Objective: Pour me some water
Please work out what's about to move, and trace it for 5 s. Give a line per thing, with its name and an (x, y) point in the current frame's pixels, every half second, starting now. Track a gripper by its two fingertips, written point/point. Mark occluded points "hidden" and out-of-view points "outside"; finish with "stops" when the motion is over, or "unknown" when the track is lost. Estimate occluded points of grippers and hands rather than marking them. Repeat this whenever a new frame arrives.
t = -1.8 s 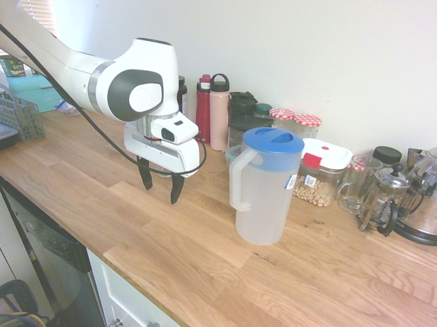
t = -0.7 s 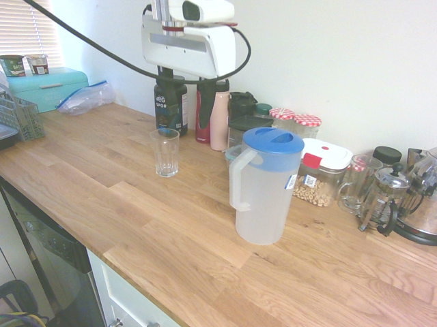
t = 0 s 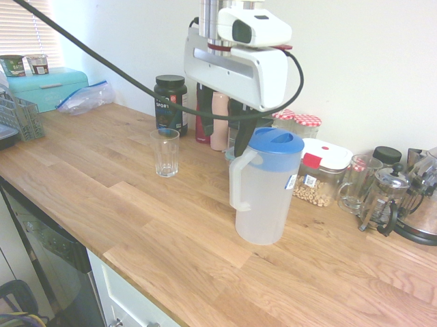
translucent pitcher with blue lid: (266, 185) (266, 185) (266, 185) (265, 184) (264, 183) (265, 182) (265, 180) (269, 164) (234, 136) (191, 122) (172, 122)
gripper: (240, 152)/(212, 135) (254, 169)/(223, 152) (258, 180)/(227, 163) (262, 186)/(232, 169) (257, 186)/(234, 173) (249, 185)/(240, 180) (247, 184)/(242, 181) (252, 167)/(246, 165) (227, 135)/(220, 133) (193, 123)/(186, 123) (178, 113)/(172, 114)

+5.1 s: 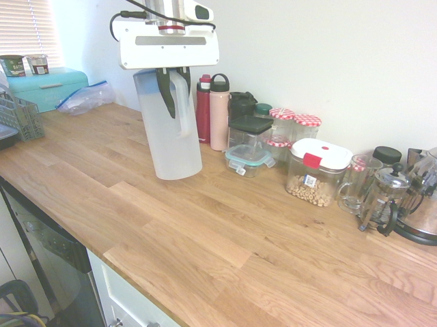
translucent pitcher with blue lid: (169, 122) (186, 128) (193, 141) (196, 146) (199, 146) (198, 137) (207, 124) (216, 154) (247, 160) (276, 168) (271, 178)
gripper: (183, 112)/(177, 113) (199, 113)/(194, 114) (202, 123)/(197, 125) (203, 128)/(199, 130) (207, 126)/(202, 128) (207, 118)/(202, 120) (216, 99)/(209, 101) (214, 155)/(207, 155) (237, 163)/(230, 161) (260, 173)/(254, 170) (252, 183)/(247, 180)

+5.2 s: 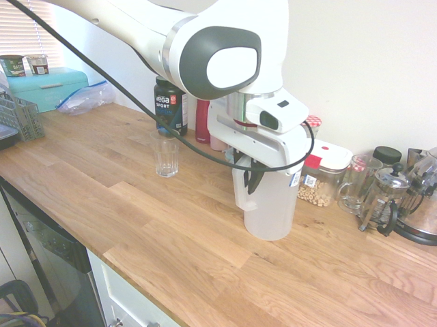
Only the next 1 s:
gripper: (250, 187)/(245, 184) (250, 187)/(245, 184) (255, 186)/(238, 175)

